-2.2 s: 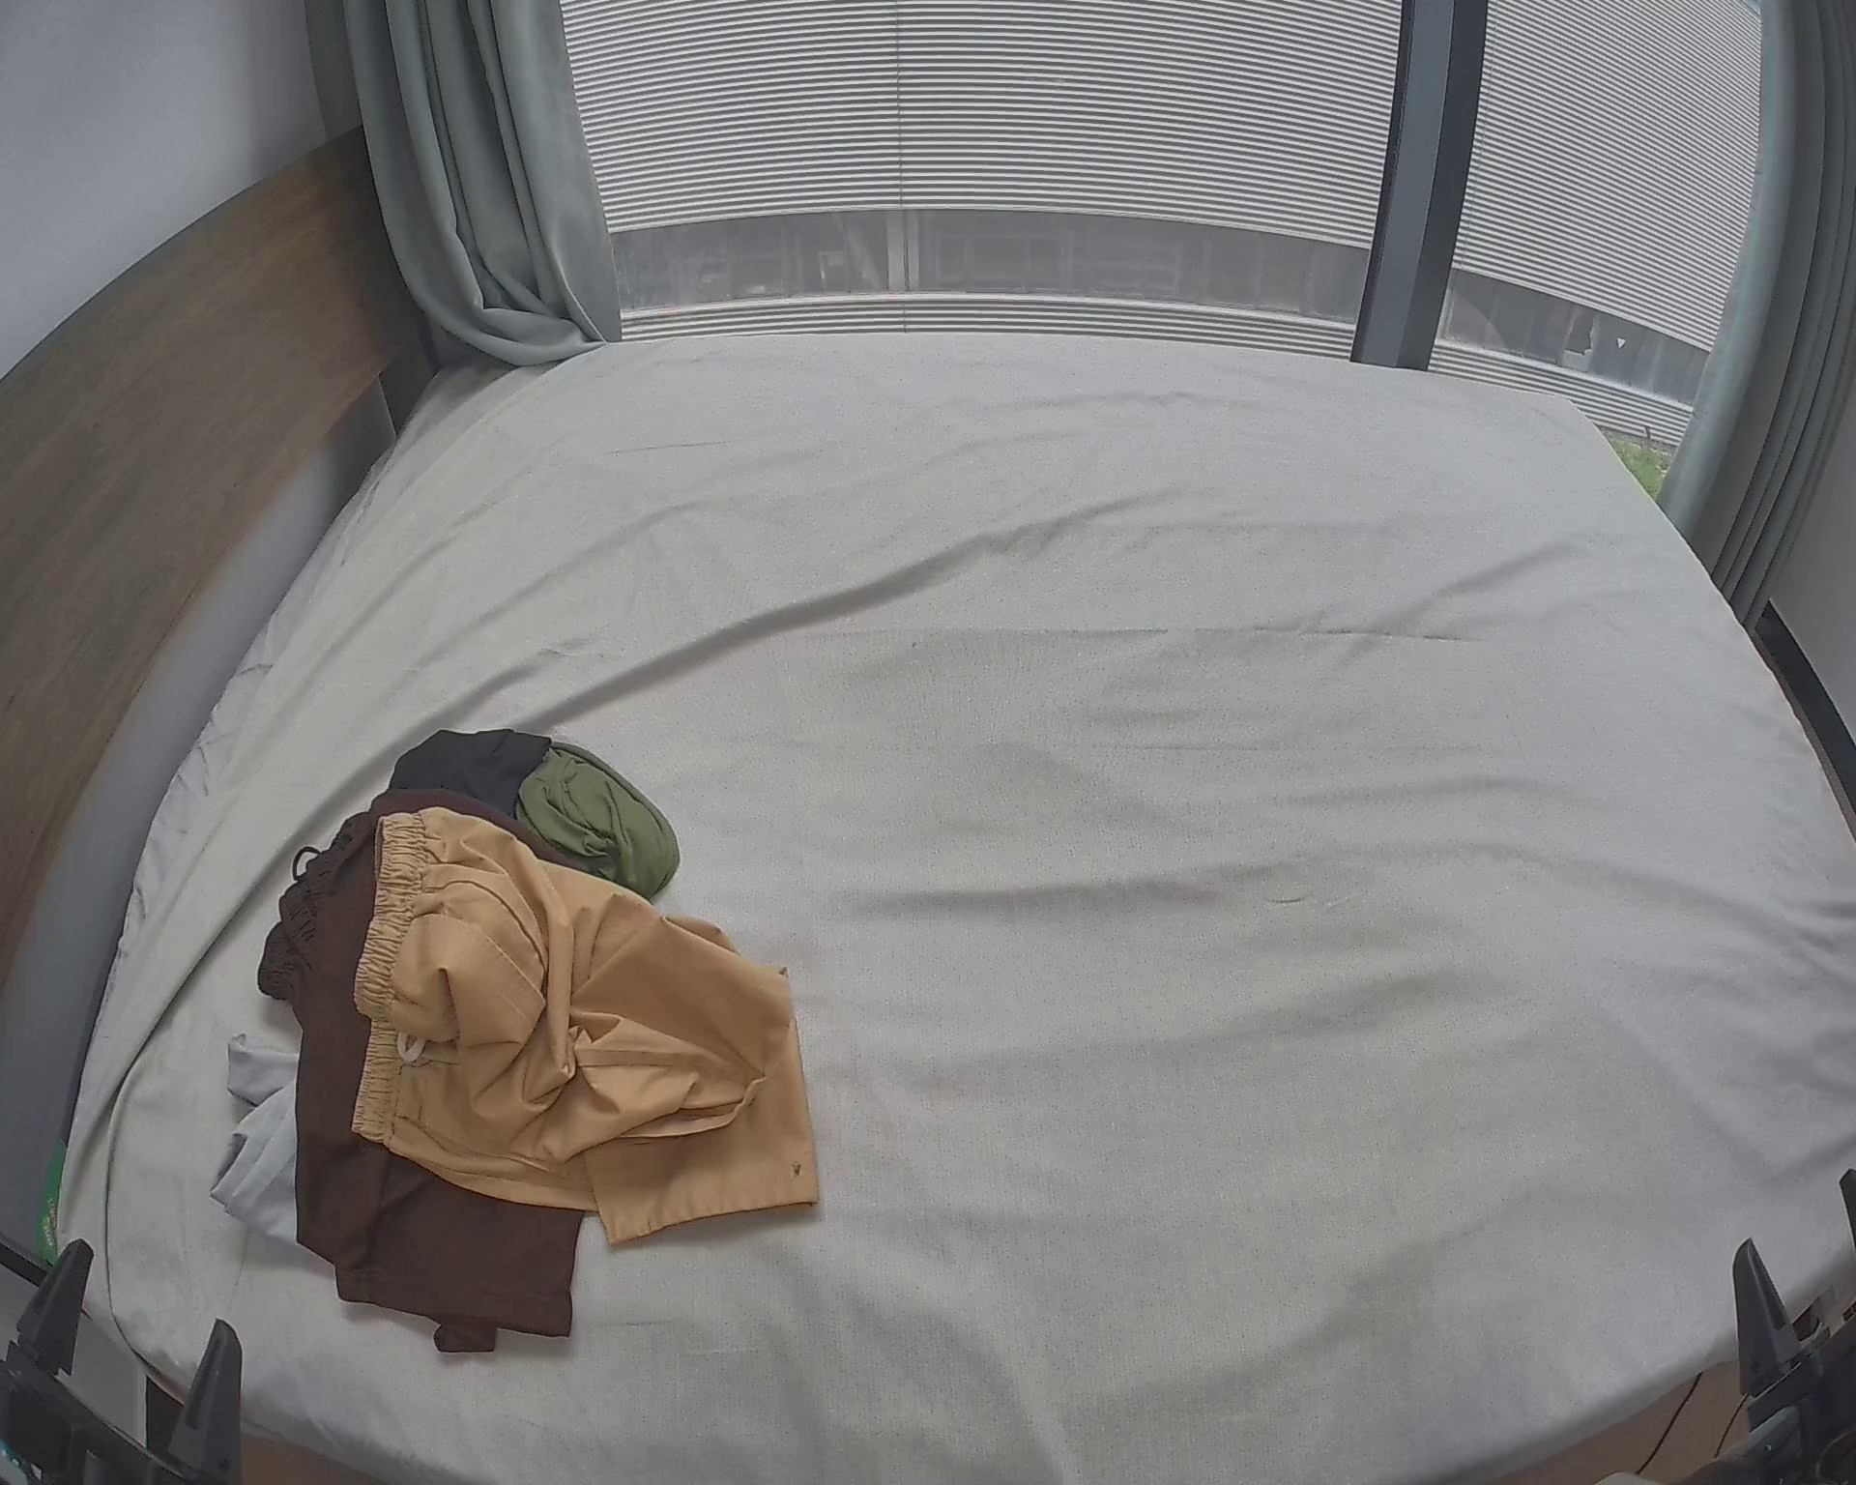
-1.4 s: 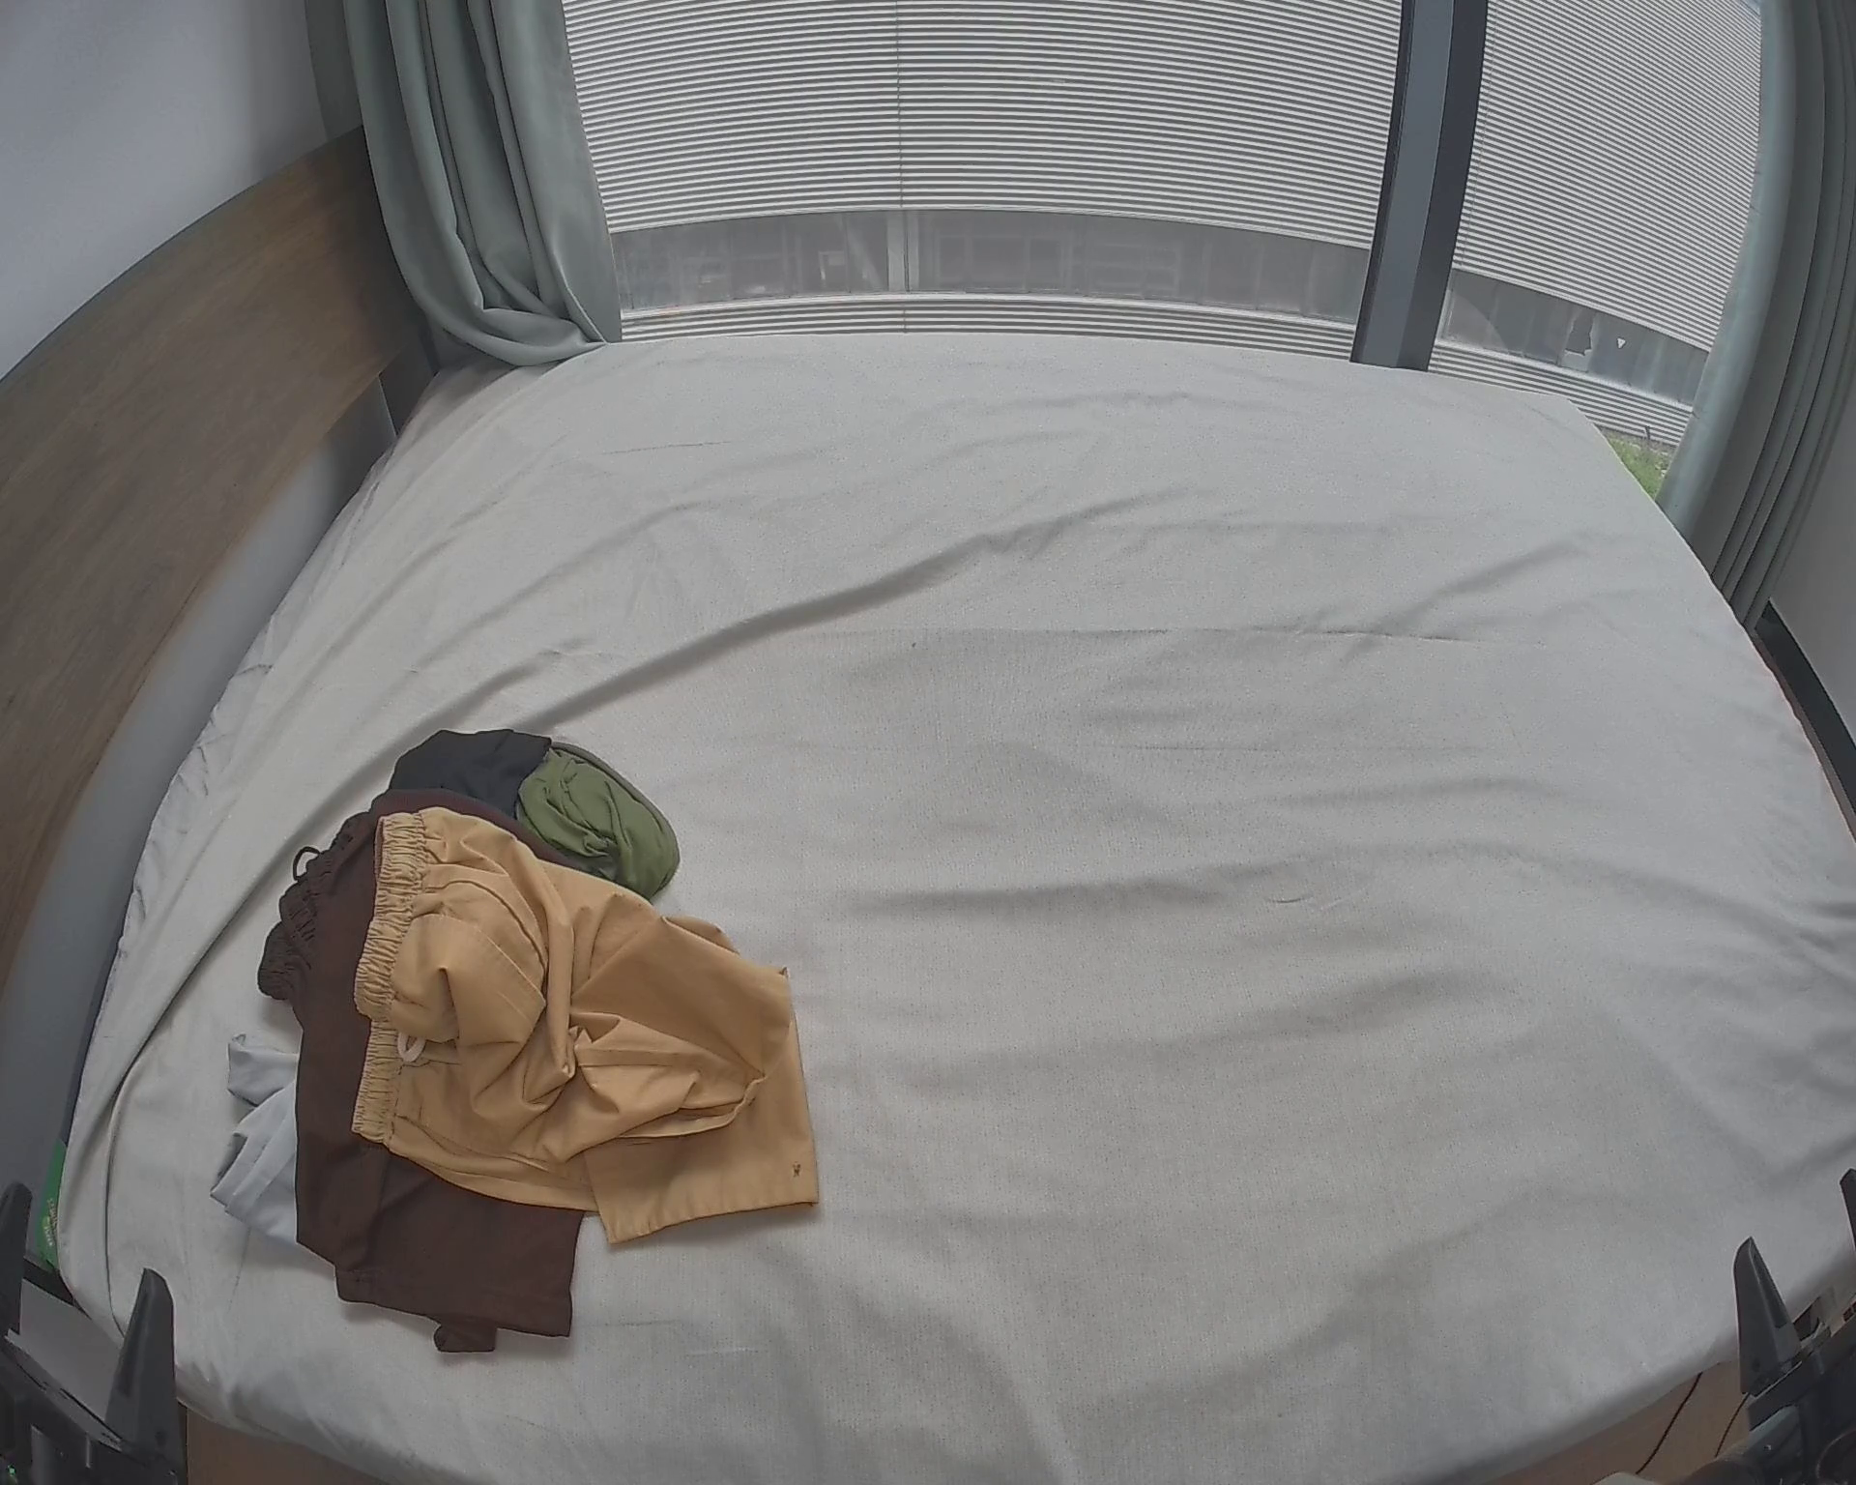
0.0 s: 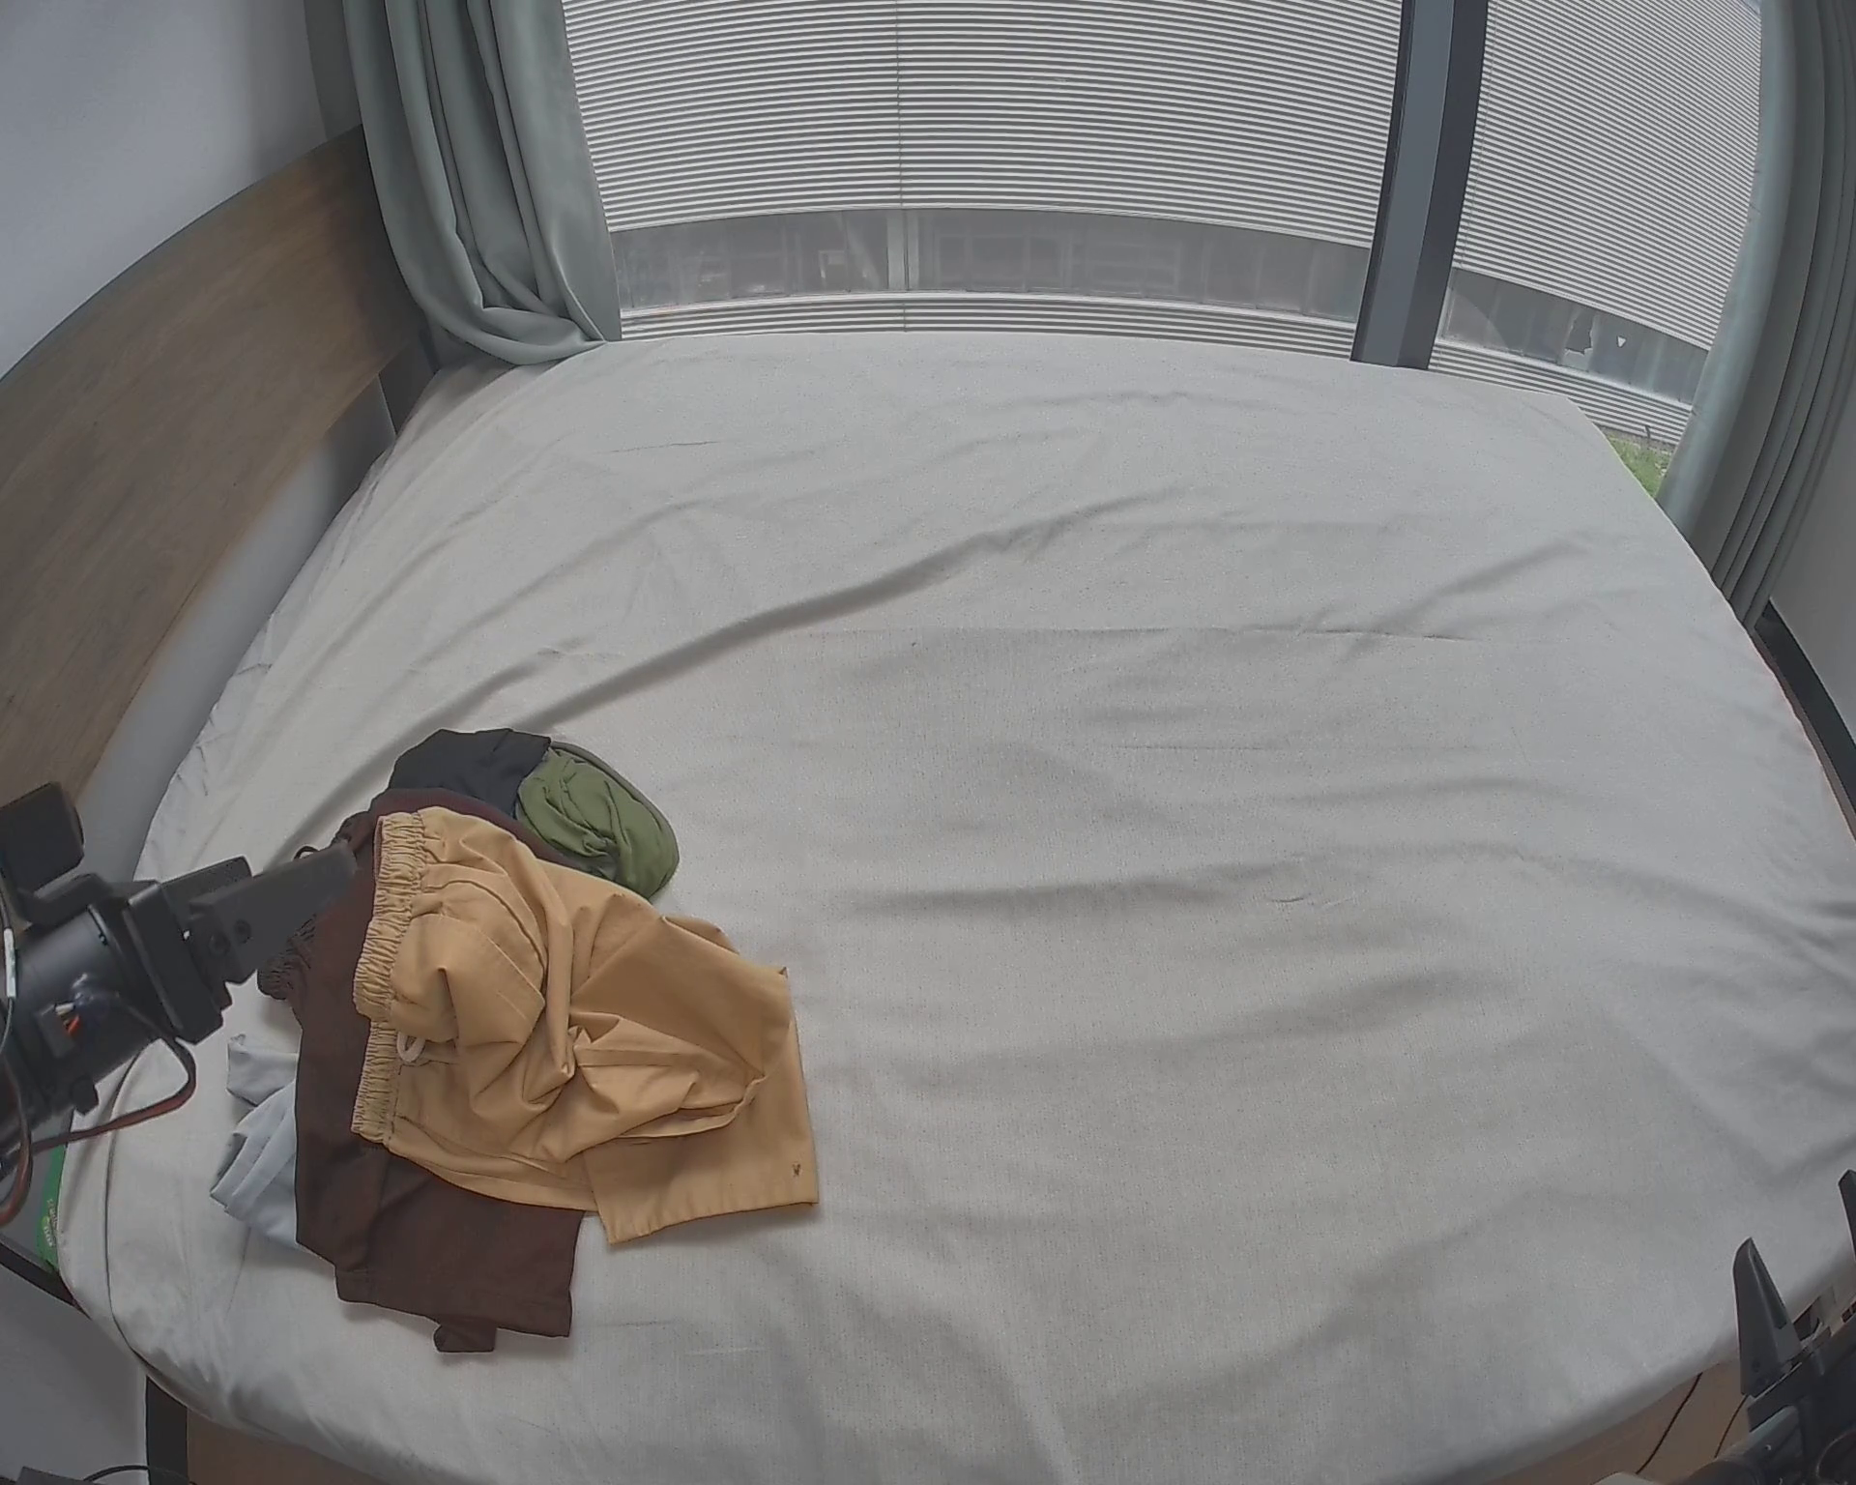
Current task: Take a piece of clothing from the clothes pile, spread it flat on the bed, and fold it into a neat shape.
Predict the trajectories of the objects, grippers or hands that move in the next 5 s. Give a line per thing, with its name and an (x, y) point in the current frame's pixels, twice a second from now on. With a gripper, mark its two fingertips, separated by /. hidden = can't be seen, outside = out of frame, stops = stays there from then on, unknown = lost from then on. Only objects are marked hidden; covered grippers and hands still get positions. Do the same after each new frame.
tan drawstring shorts: (574, 1038) (574, 1038) (574, 1038) (574, 1038) (574, 1038) (574, 1038) (575, 1038) (576, 1038) (586, 1025) (602, 1003) (618, 980)
robot's left gripper: (247, 852)/(341, 840) (282, 805)/(356, 784) (322, 857)/(389, 825) (375, 905)/(437, 867) (415, 922)/(470, 879) (434, 912)/(459, 891) (446, 912)/(455, 904) (453, 907)/(501, 866) (480, 889)/(483, 886) (504, 791)/(506, 787) (574, 679)/(577, 675)

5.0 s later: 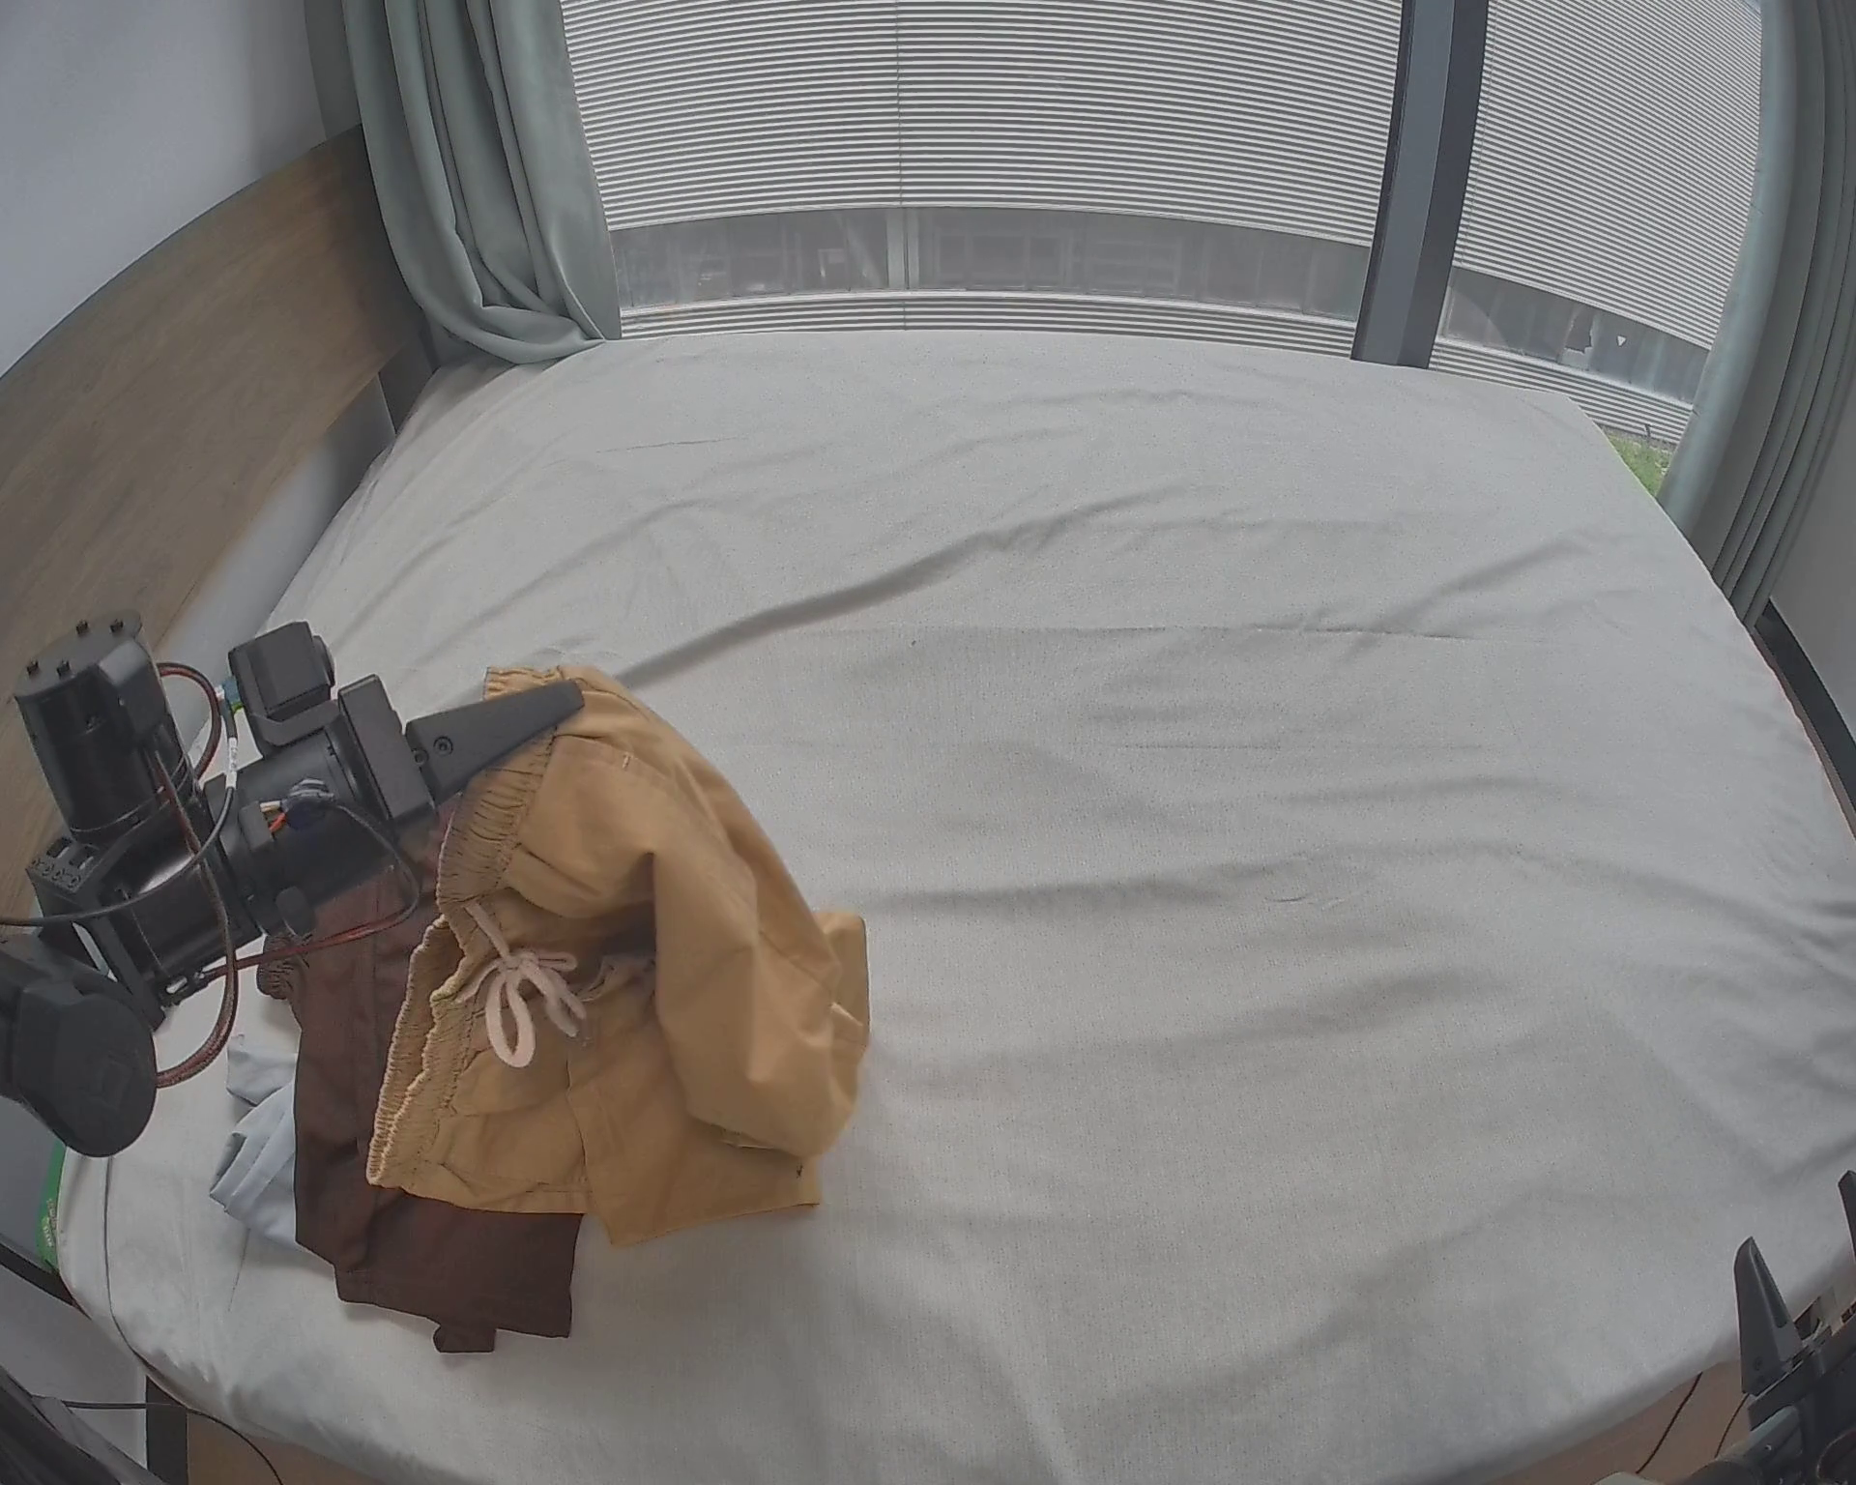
tan drawstring shorts: (618, 980) (705, 899) (791, 803) (903, 762) (1052, 810) (1201, 893) (1276, 876) (1146, 941) (1015, 1006) (959, 1033) (953, 1031)
robot's left gripper: (574, 679)/(577, 675) (655, 551)/(660, 544) (691, 387)/(696, 376) (869, 341)/(873, 328) (1170, 460)/(1175, 448) (1384, 420)/(1387, 406) (1166, 534)/(1169, 522) (905, 731)/(909, 724) (745, 895)/(751, 892) (701, 925)/(707, 924) (692, 904)/(698, 903)
robot's right gripper: (1755, 1233)/(1849, 1171) (1755, 1233)/(1849, 1171) (1755, 1233)/(1849, 1171) (1754, 1233)/(1849, 1171) (1754, 1233)/(1849, 1171) (1754, 1233)/(1849, 1171) (1755, 1233)/(1849, 1172) (1755, 1233)/(1849, 1172) (1754, 1234)/(1849, 1171) (1753, 1235)/(1849, 1170) outside

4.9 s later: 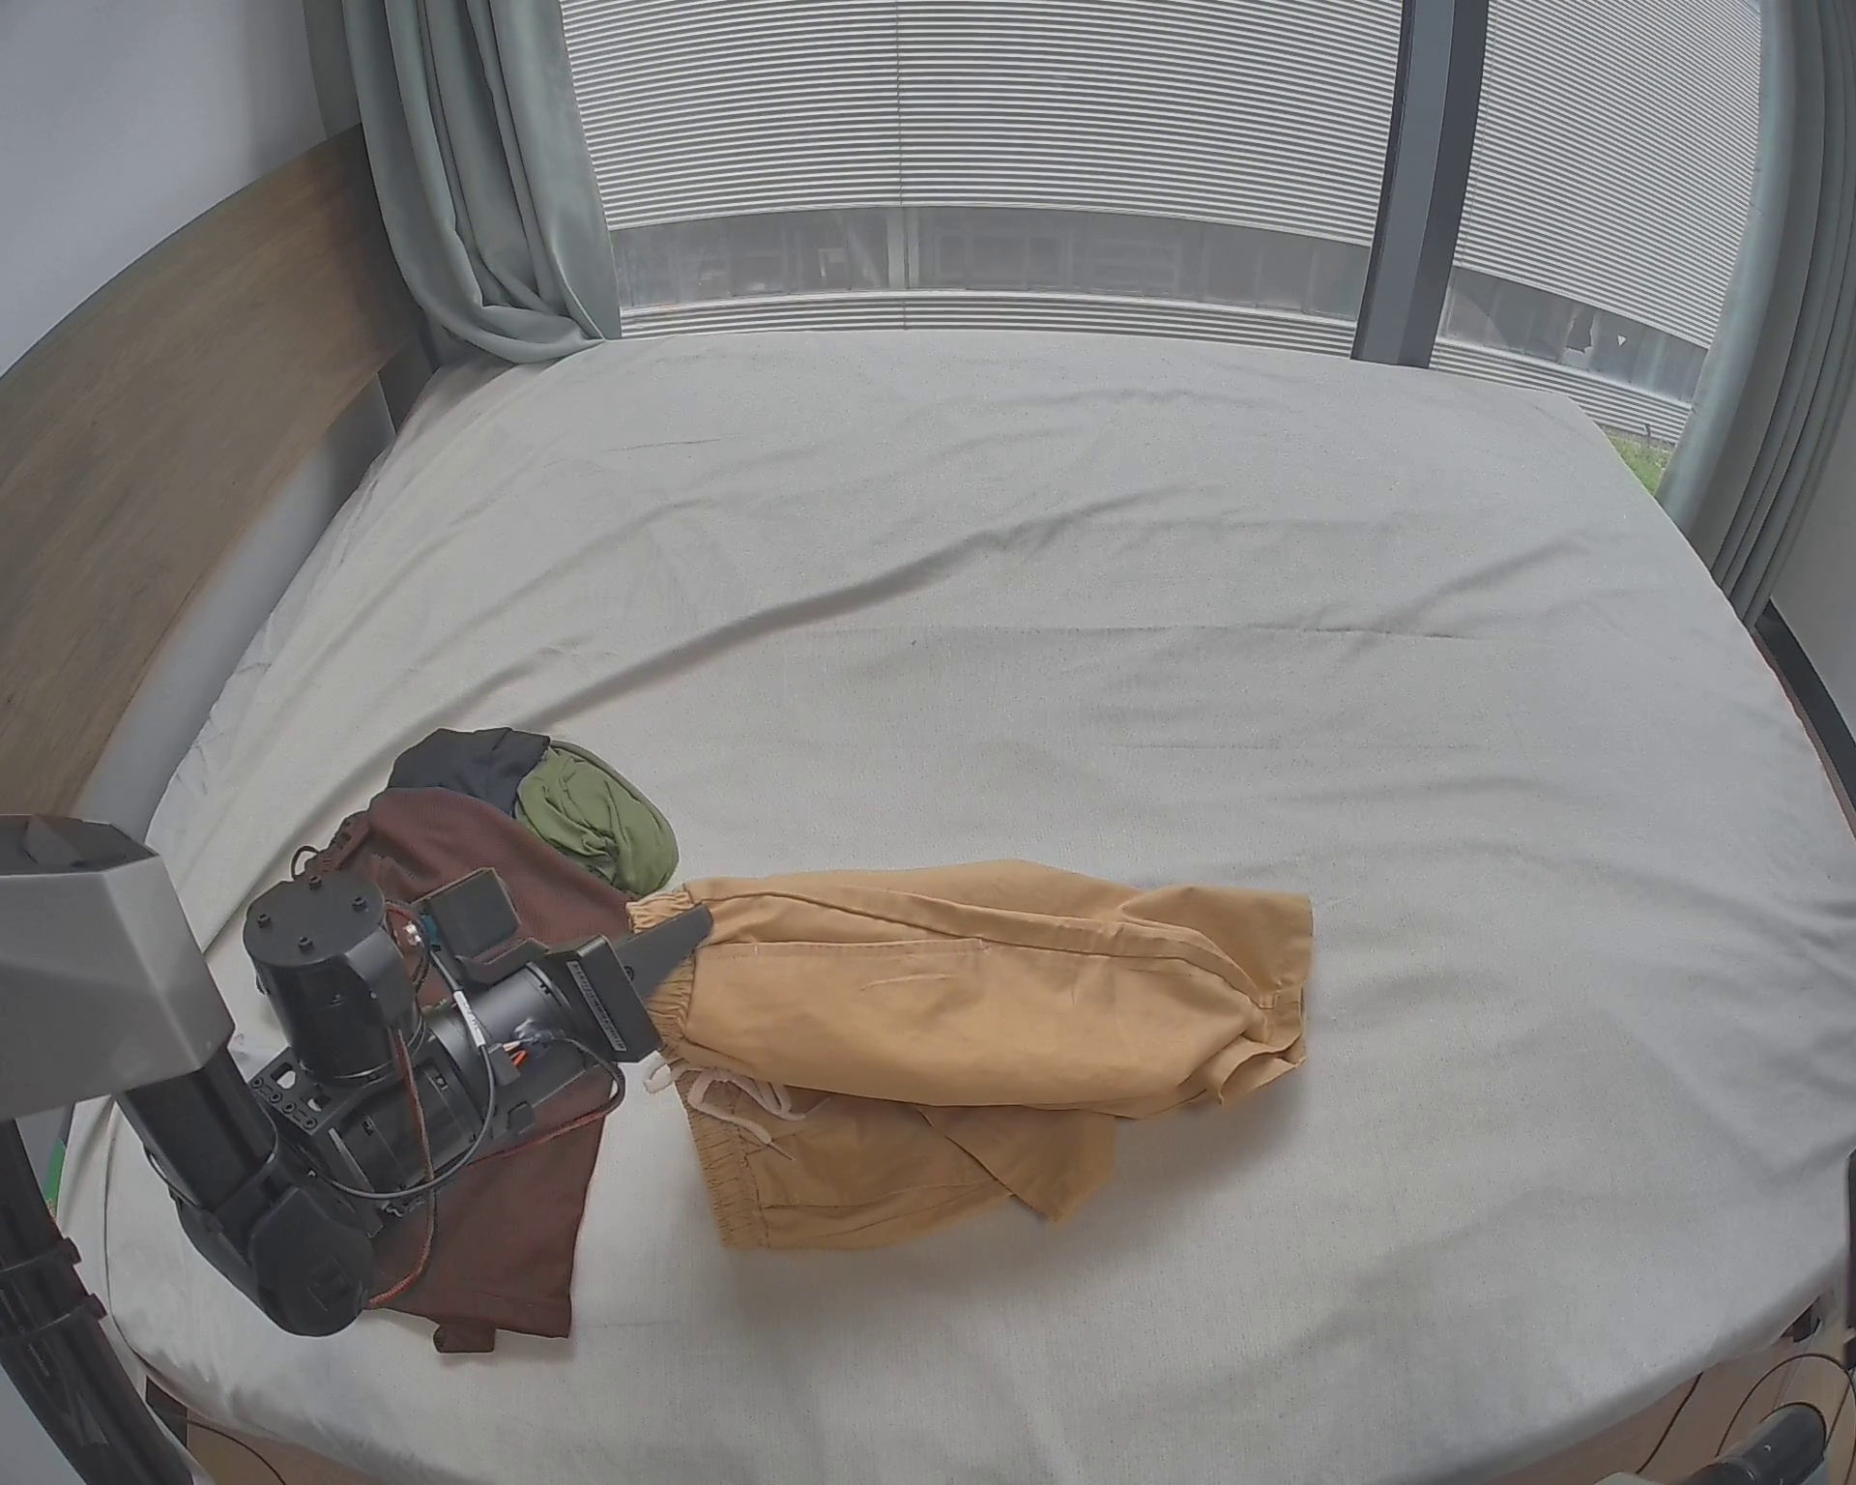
robot's left gripper: (696, 910)/(702, 909) (681, 877)/(687, 876) (664, 862)/(670, 861) (650, 864)/(656, 863) (652, 879)/(658, 879) (654, 878)/(660, 877) (658, 877)/(664, 876) (659, 876)/(665, 875) (661, 876)/(667, 875) (643, 883)/(649, 882) (638, 891)/(644, 890)
robot's right gripper: outside outside/(1848, 855) (1544, 690)/(1593, 701) (1323, 801)/(1402, 812) (1264, 915)/(1341, 951) (1252, 952)/(1323, 1005) (1226, 949)/(1289, 1011) (1241, 969)/(1244, 971) (1252, 930)/(1253, 933) (1252, 1035)/(1253, 1037) (1210, 1134)/(1217, 1139)

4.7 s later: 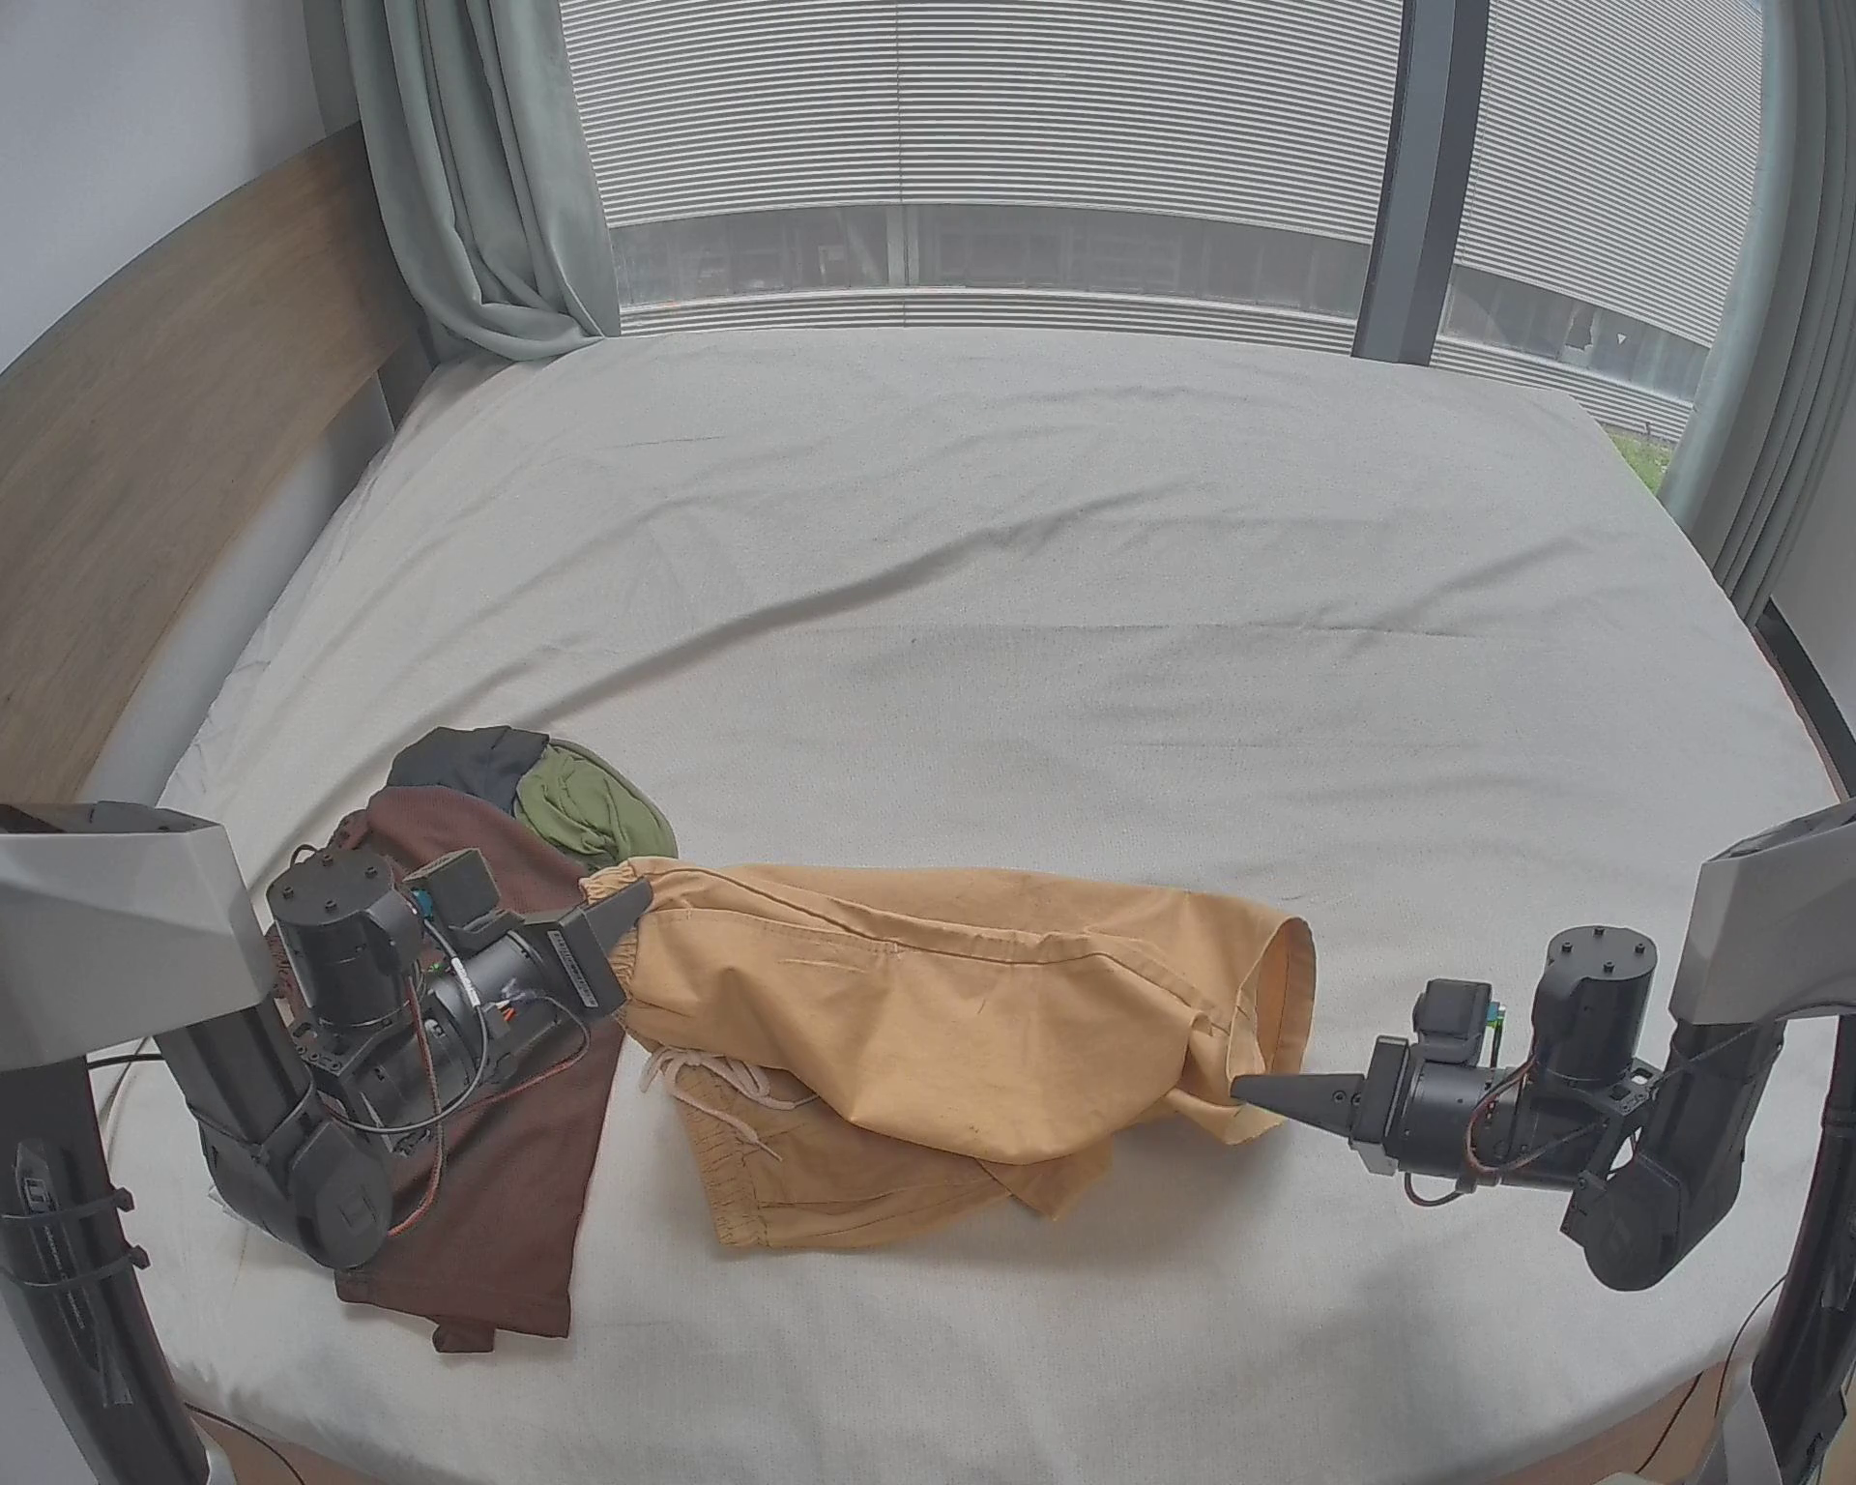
robot's right gripper: (1236, 1089)/(1237, 1090) (1199, 1109)/(1241, 1133) (1221, 1069)/(1274, 1104) (1198, 1035)/(1260, 1071) (1198, 1019)/(1255, 1052) (1238, 1025)/(1241, 1028) (1277, 1024)/(1278, 1026) (1295, 986)/(1296, 988) (1234, 1015)/(1271, 1043) (1189, 1031)/(1238, 1051) (1198, 1019)/(1248, 1031)

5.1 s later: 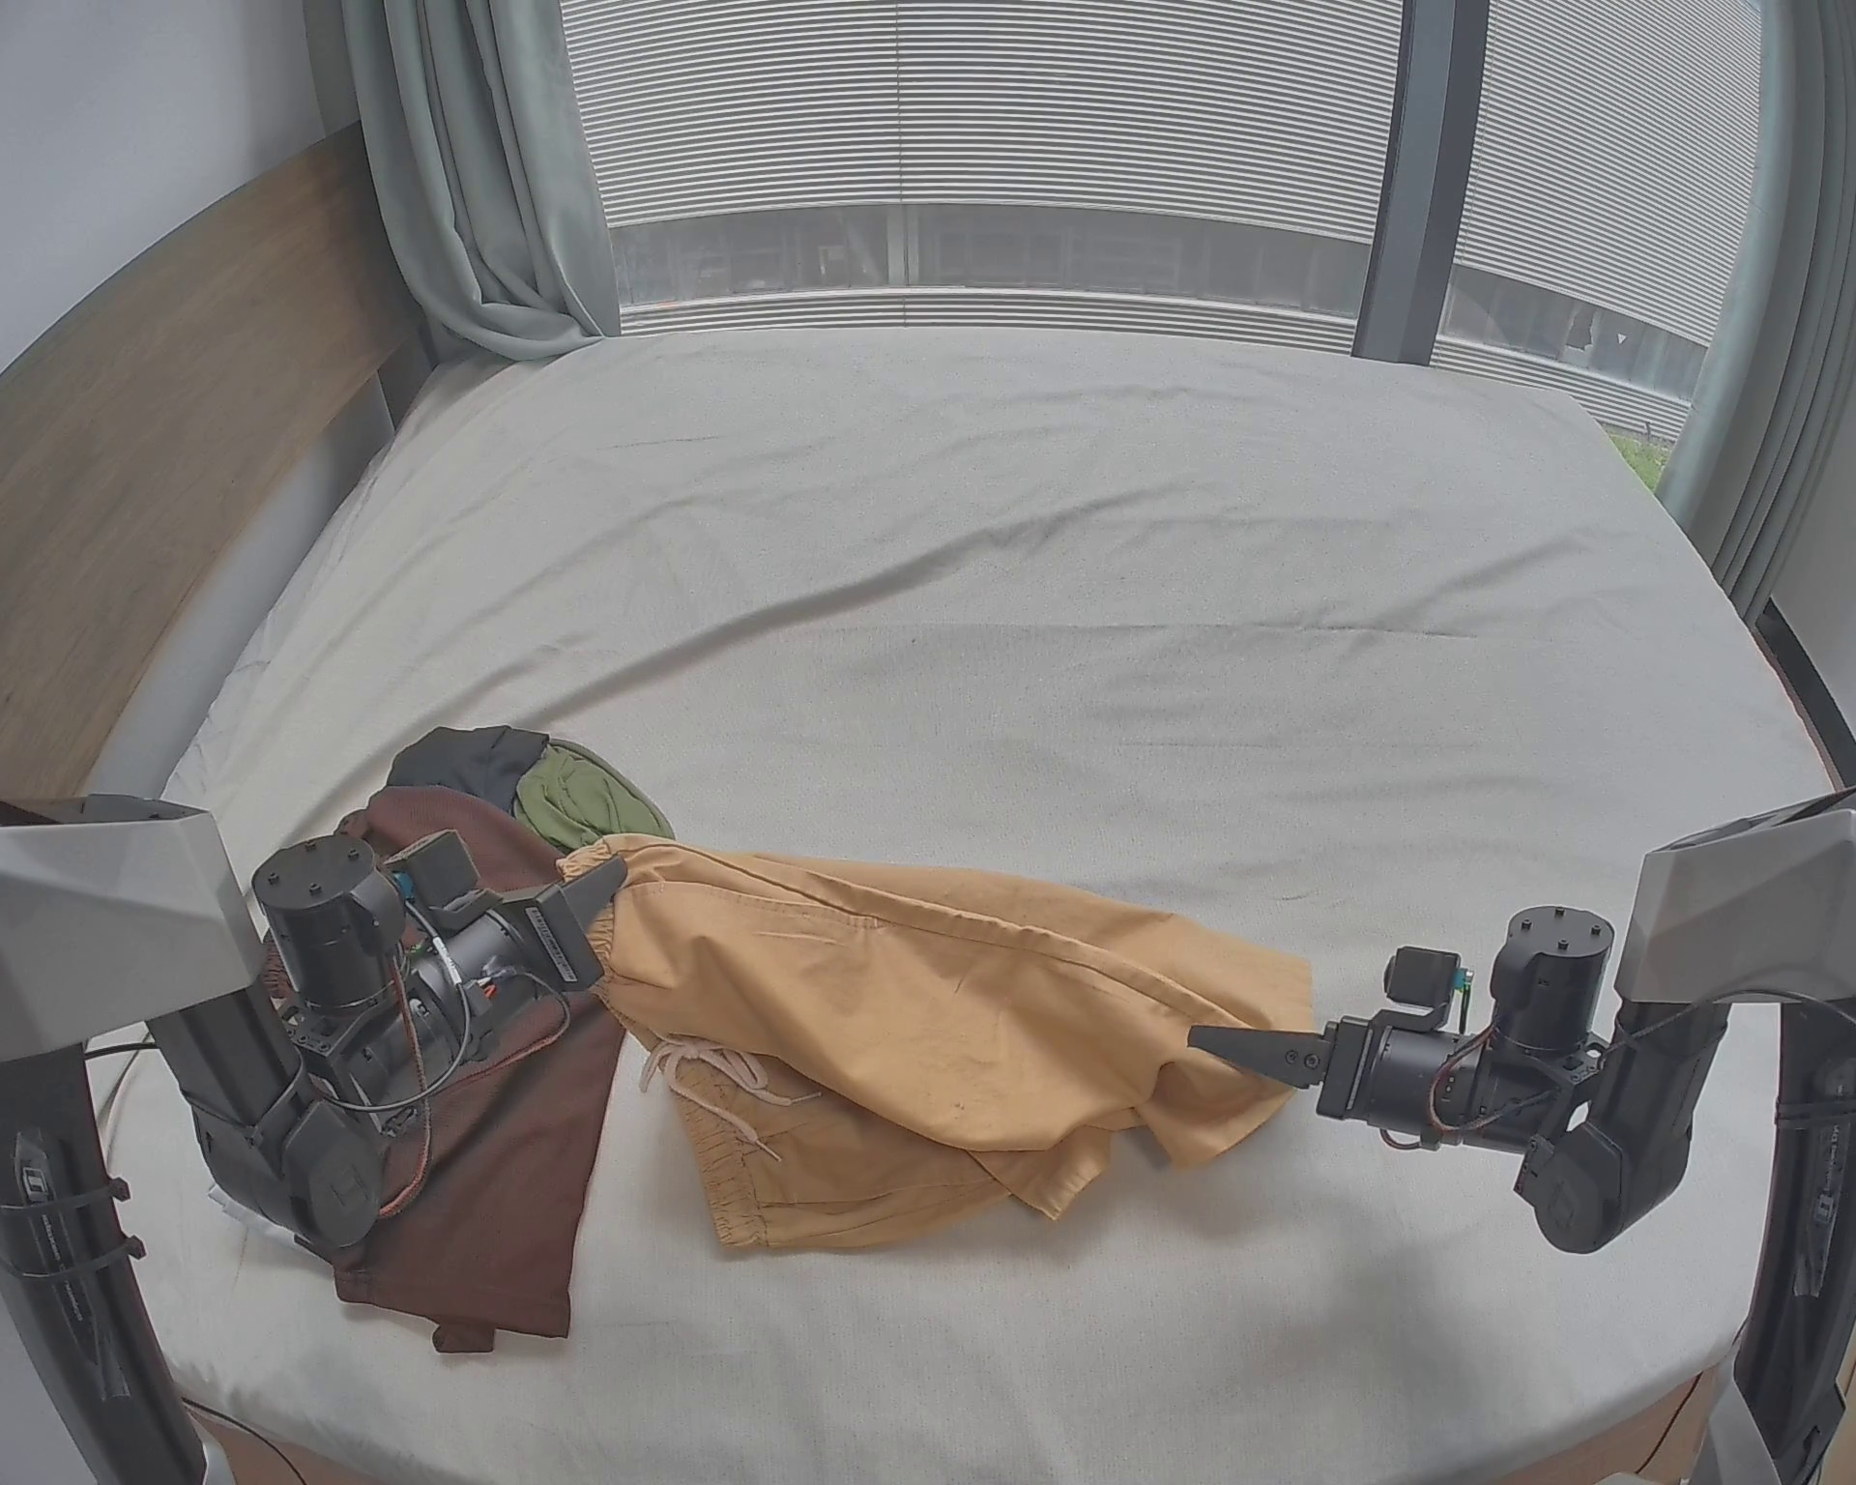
tan drawstring shorts: (922, 1030) (921, 1028) (919, 1027) (922, 980) (946, 927) (974, 898) (983, 884) (974, 873) (963, 863) (951, 853) (945, 853)
robot's left gripper: (612, 863)/(618, 862) (612, 863)/(618, 862) (614, 850)/(619, 850) (620, 737)/(625, 736) (600, 688)/(605, 689) (572, 694)/(577, 695) (561, 702)/(566, 703) (548, 704)/(552, 705) (554, 638)/(559, 637) (599, 650)/(603, 648) (625, 633)/(629, 632)
robot's right gripper: (1195, 1034)/(1248, 1041) (1193, 1039)/(1246, 1044) (1226, 1036)/(1229, 1036) (1293, 895)/(1295, 896) (1361, 803)/(1362, 805) (1422, 747)/(1422, 749) (1449, 723)/(1449, 726) (1445, 705)/(1446, 707) (1400, 648)/(1402, 650) (1362, 649)/(1363, 651) (1329, 643)/(1330, 645)

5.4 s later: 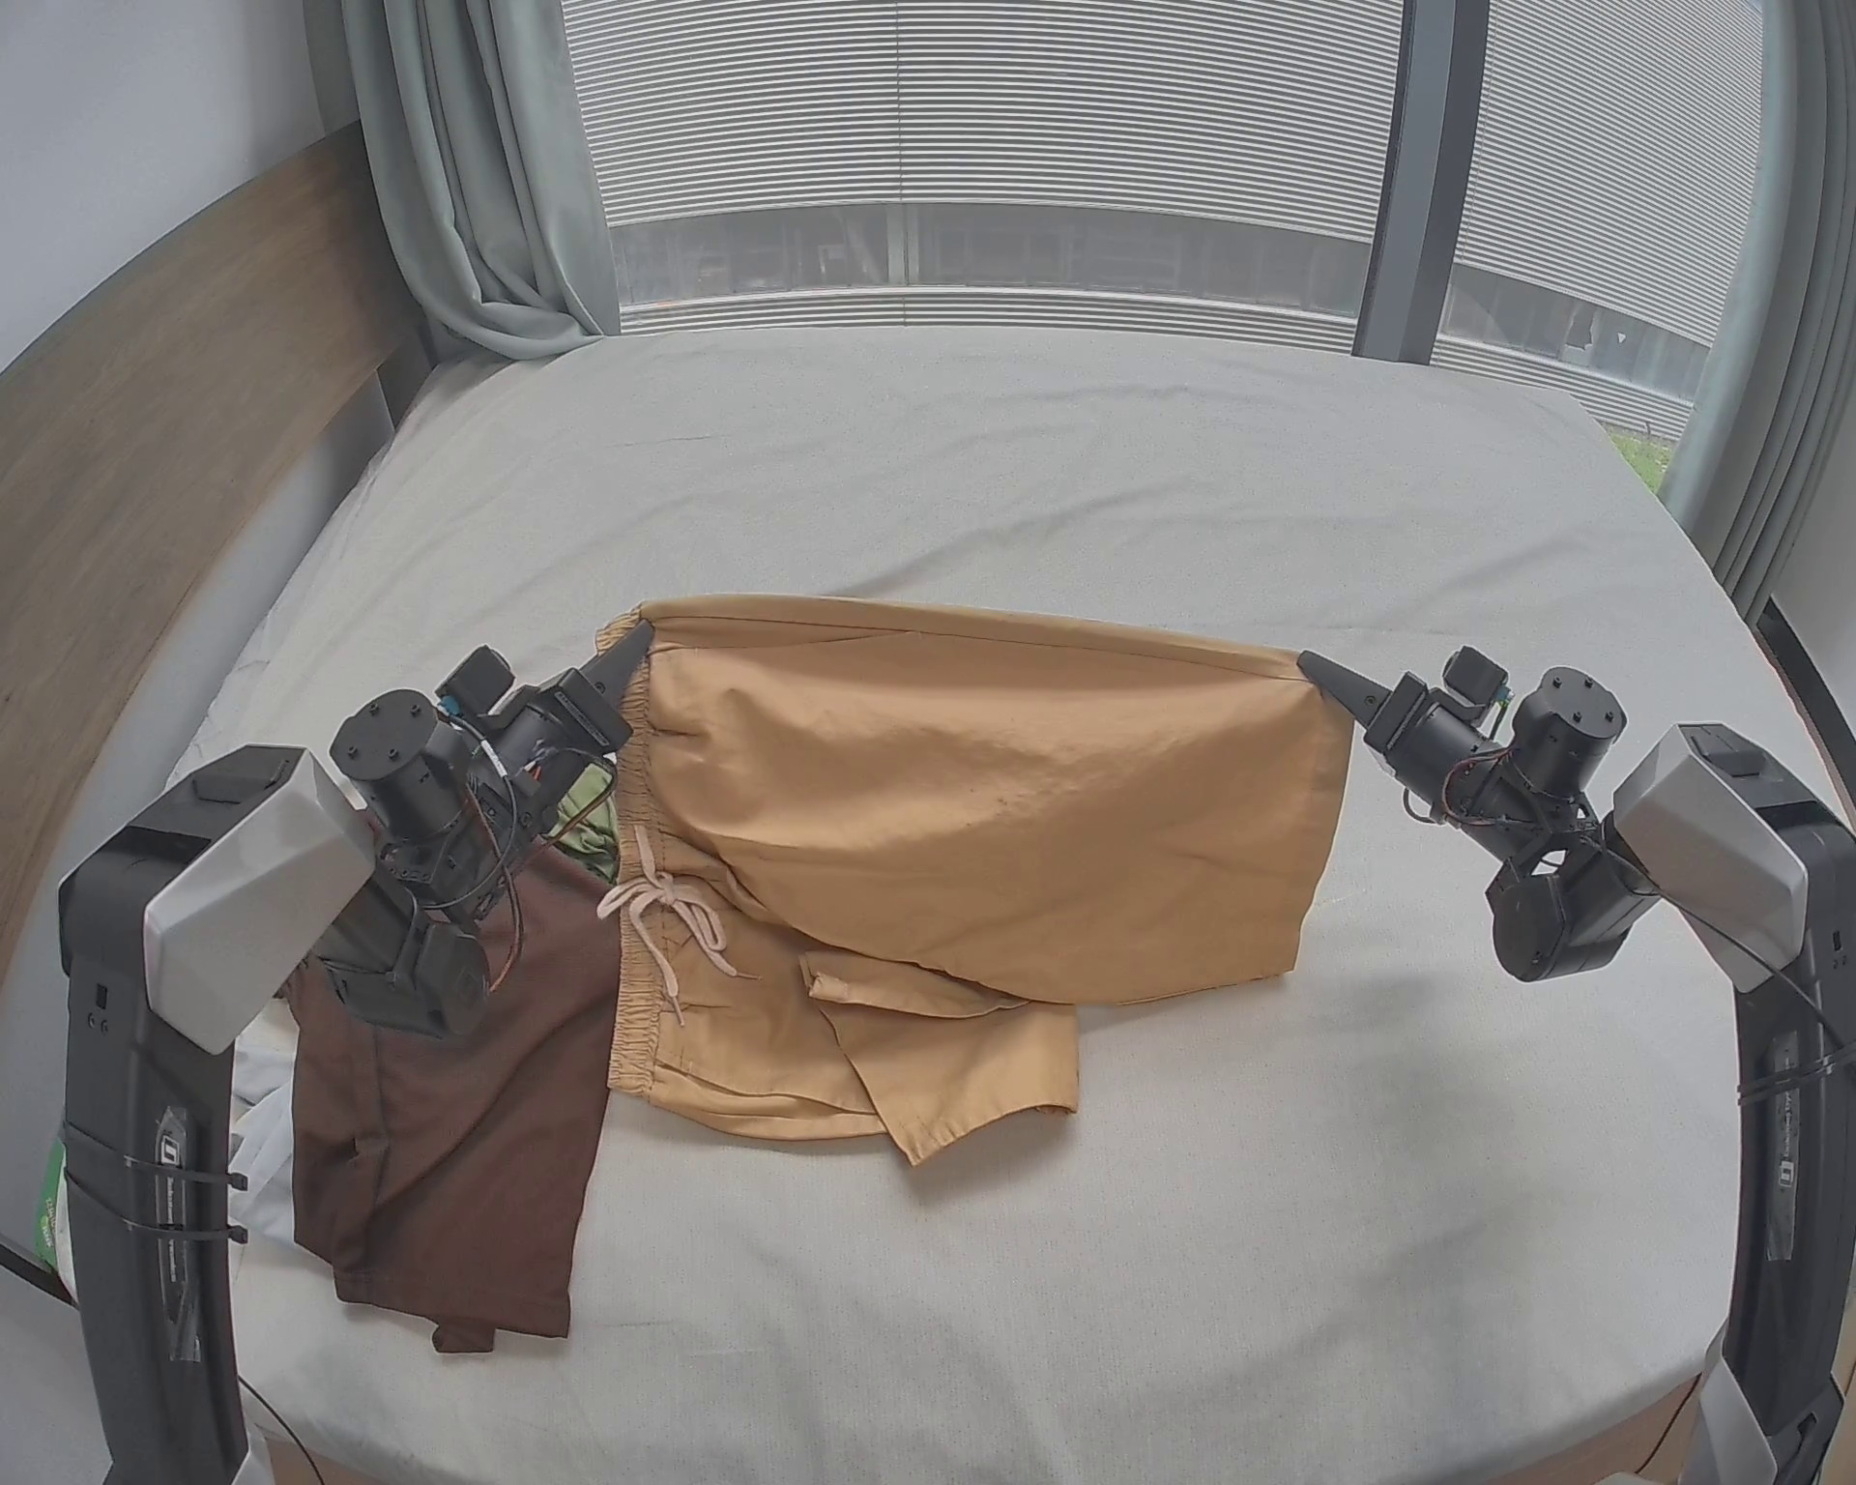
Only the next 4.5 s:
tan drawstring shorts: (940, 853) (931, 856) (922, 877) (916, 914) stops
robot's left gripper: (633, 628)/(637, 626) (641, 633)/(645, 631) (627, 678)/(692, 640) (623, 733)/(690, 686) (592, 802)/(656, 760) (577, 852)/(655, 851) (572, 859)/(654, 866) (568, 872)/(649, 877) stops
robot's right gripper: (1310, 655)/(1312, 657) (1300, 641)/(1302, 643) (1290, 622)/(1319, 656) (1271, 723)/(1310, 755) (1176, 832)/(1233, 845) (1019, 941)/(1092, 921) (848, 891)/(954, 904) (771, 938)/(878, 973) (756, 954)/(852, 1011) (772, 915)/(852, 992)

